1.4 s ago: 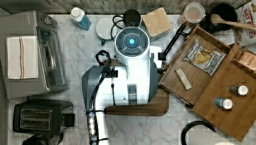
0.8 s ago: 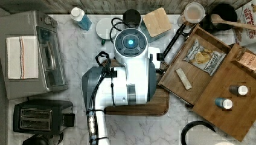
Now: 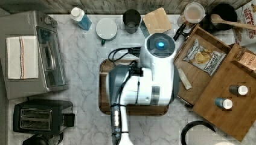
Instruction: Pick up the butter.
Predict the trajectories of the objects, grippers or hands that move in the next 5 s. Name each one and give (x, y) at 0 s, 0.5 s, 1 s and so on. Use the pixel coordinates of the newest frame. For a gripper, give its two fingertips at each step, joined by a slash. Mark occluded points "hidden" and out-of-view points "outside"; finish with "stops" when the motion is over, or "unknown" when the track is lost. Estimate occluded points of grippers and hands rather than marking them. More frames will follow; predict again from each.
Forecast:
gripper: (149, 76)/(145, 76) (181, 74)/(173, 76) (201, 70)/(184, 76) (201, 57)/(186, 68) (202, 56)/(187, 67) (195, 70)/(181, 80) (192, 75)/(178, 84) (193, 78)/(178, 85) (191, 80)/(182, 83) (188, 80)/(185, 82) (183, 81)/(180, 82)

